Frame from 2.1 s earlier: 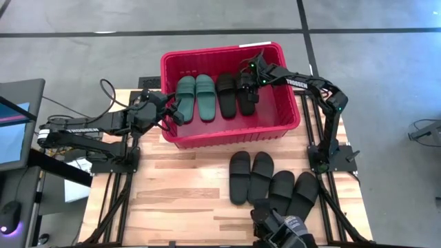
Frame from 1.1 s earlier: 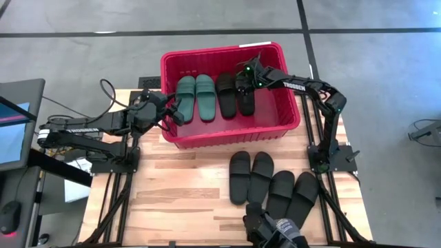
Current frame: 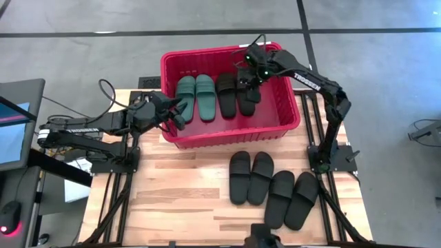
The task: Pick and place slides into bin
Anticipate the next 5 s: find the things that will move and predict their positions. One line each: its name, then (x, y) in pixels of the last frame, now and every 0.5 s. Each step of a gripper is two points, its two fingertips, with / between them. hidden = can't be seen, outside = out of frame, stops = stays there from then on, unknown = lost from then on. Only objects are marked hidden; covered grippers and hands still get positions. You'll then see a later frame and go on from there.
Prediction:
robot's left gripper: (184, 98)/(188, 102) (193, 113)/(196, 118) (195, 119)/(196, 126) (196, 129)/(196, 136) (212, 137)/(213, 144) (239, 159)/(238, 166) (246, 166)/(245, 173) (232, 171)/(231, 178) (212, 163)/(211, 170) (198, 154)/(198, 161) (196, 154)/(196, 162)
robot's right gripper: (244, 91)/(244, 85) (252, 98)/(252, 91) (269, 112)/(271, 104) (277, 137)/(280, 129) (288, 164)/(290, 157) (299, 173)/(301, 166) (306, 183)/(308, 176) (296, 193)/(298, 185) (281, 196)/(283, 189) (284, 194)/(286, 187) (286, 187)/(286, 186)

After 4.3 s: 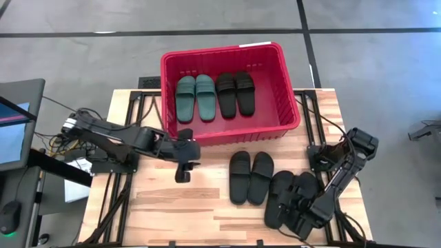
black slide sandal: (279, 200) (278, 198) (277, 195) (271, 193) (245, 189) (220, 185) (210, 183) stops
robot's left gripper: (201, 157)/(201, 164) (196, 154)/(197, 162) (195, 155)/(196, 163) (189, 156)/(189, 164) (177, 154)/(178, 161) (162, 154)/(164, 161) (161, 154)/(164, 161) (162, 150)/(166, 158) (172, 162)/(175, 169) (188, 174)/(189, 181) (203, 179)/(204, 186)
robot's right gripper: (281, 198)/(283, 191) (285, 190)/(286, 186) (288, 185)/(288, 185) (276, 175)/(276, 175) (243, 159)/(243, 159) (216, 165)/(216, 165) (210, 172)/(210, 172) (210, 177)/(210, 172) (212, 180)/(211, 172) (224, 160)/(224, 151) (242, 154)/(240, 144)

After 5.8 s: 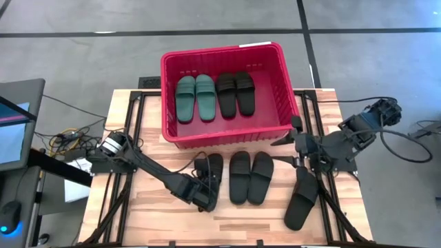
black slide sandal: (211, 183) (211, 183) (213, 182) (216, 173) (211, 134) (196, 91) (190, 80) (189, 78) (188, 78) (186, 78) (185, 83)
robot's left gripper: (212, 174)/(213, 180) (213, 171)/(214, 177) (214, 169)/(214, 170) (218, 162)/(218, 162) (211, 117)/(211, 117) (195, 77)/(195, 77) (191, 77)/(191, 77) (187, 76)/(187, 76) (186, 76)/(186, 76) (185, 74)/(185, 74) (185, 75)/(185, 78)
robot's right gripper: (271, 157)/(270, 146) (272, 158)/(271, 148) (273, 160)/(272, 150) (274, 161)/(273, 151) (271, 154)/(271, 145) (266, 134)/(267, 126) (264, 124)/(266, 117) stops

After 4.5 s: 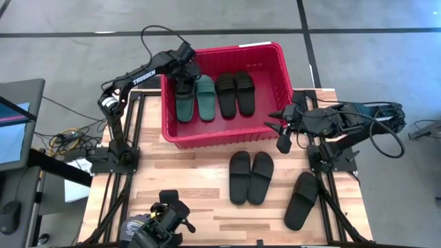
black slide sandal: (186, 79) (185, 83) (184, 89) (184, 89) (184, 88) (184, 89) (184, 93) (184, 95) stops
robot's left gripper: (185, 74)/(185, 74) (184, 75)/(185, 79) (181, 79)/(182, 87) (182, 83)/(183, 90) (183, 82)/(184, 89) (181, 78)/(182, 86) (184, 82)/(185, 89) (183, 79)/(185, 86) (190, 77)/(191, 86) (191, 79)/(193, 90) (196, 113)/(197, 125)
robot's right gripper: (264, 123)/(267, 116) (264, 122)/(267, 115) (264, 122)/(267, 115) (264, 122)/(267, 115) (264, 123)/(267, 116) (264, 123)/(266, 116) (264, 124)/(266, 116) (264, 124)/(266, 116) (267, 131)/(269, 124) (280, 147)/(281, 140) (294, 163)/(295, 155)

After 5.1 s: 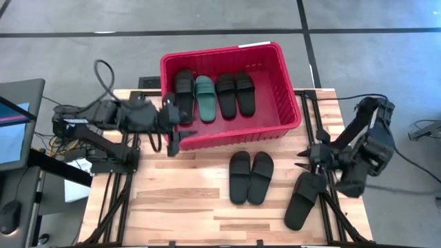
black slide sandal: (301, 200) (301, 200) (301, 200) (301, 200) (301, 200) (299, 199) (295, 198) (280, 194) (254, 187) (230, 181) (217, 181)
robot's left gripper: (197, 119)/(199, 130) (207, 146)/(207, 157) (203, 153)/(203, 164) (200, 152)/(201, 163) (201, 151)/(201, 162) (201, 150)/(201, 161) (201, 149)/(202, 160) (200, 146)/(202, 157) (188, 145)/(190, 155) (172, 154)/(174, 164) (158, 160)/(161, 170)
robot's right gripper: (295, 164)/(296, 156) (292, 177)/(294, 171) (298, 198)/(301, 192) (305, 202)/(311, 193) (306, 198)/(312, 188) (307, 192)/(311, 186) (305, 188)/(305, 188) (286, 182)/(286, 181) (261, 168)/(261, 167) (228, 164)/(228, 163) (212, 170)/(212, 170)

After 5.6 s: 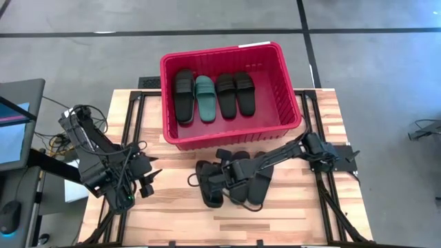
black slide sandal: (209, 184) (207, 187) (206, 190) (206, 190) (206, 190) (206, 190) (208, 190) (213, 182) (219, 173) (210, 117) (210, 84)
robot's left gripper: (158, 159)/(162, 169) (159, 158)/(163, 167) (170, 164)/(174, 173) (188, 178)/(192, 187) (197, 180)/(199, 190) (201, 179)/(202, 188) (205, 179)/(205, 181) (210, 178)/(210, 178) (215, 156)/(215, 156) (206, 104)/(206, 104) (208, 74)/(208, 74)
robot's right gripper: (210, 169)/(210, 169) (206, 180)/(207, 175) (210, 185)/(209, 175) (223, 173)/(220, 161) (246, 162)/(244, 149) (266, 163)/(266, 150) (278, 167)/(279, 154) (283, 168)/(285, 155) (283, 168)/(285, 155) (280, 161)/(282, 148) (275, 148)/(279, 136)

